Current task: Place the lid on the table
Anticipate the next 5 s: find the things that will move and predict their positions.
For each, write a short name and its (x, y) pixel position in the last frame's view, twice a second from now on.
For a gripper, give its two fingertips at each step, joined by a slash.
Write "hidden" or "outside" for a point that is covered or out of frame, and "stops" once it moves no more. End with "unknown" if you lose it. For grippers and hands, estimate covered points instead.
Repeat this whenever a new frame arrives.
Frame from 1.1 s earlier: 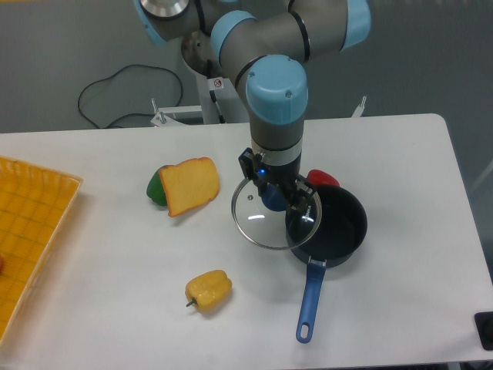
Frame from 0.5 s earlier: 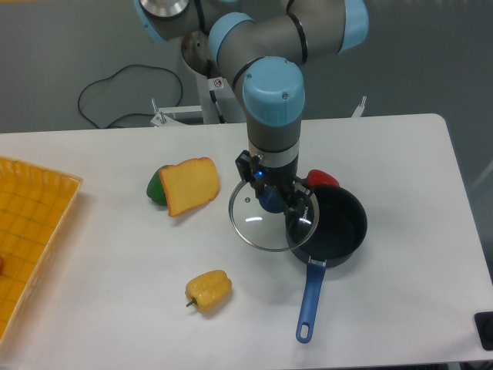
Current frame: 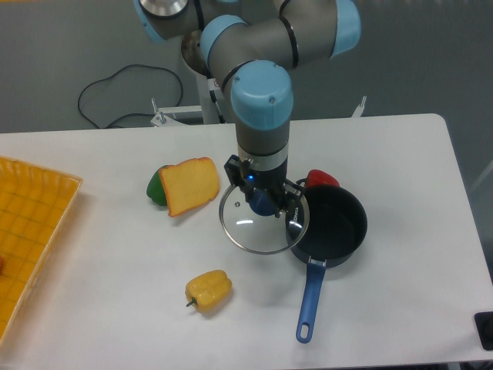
glass lid with blue knob: (264, 217) (244, 220) (224, 224) (219, 226) (223, 228) (226, 230) (230, 232) (234, 234) (234, 236) (233, 238) (233, 240)
gripper: (274, 211)/(257, 202) (249, 226)/(232, 219) (228, 223)/(212, 215) (225, 225)/(210, 217) (229, 227)/(214, 219) (232, 230)/(218, 222) (235, 233)/(221, 226) (239, 234)/(225, 226) (239, 238)/(225, 230) stops

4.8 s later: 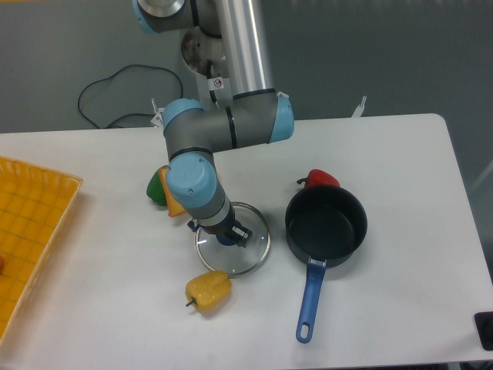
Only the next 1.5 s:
gripper: (238, 240)/(223, 231) (241, 242)/(223, 231) (246, 244)/(218, 228) (250, 250)/(216, 231)

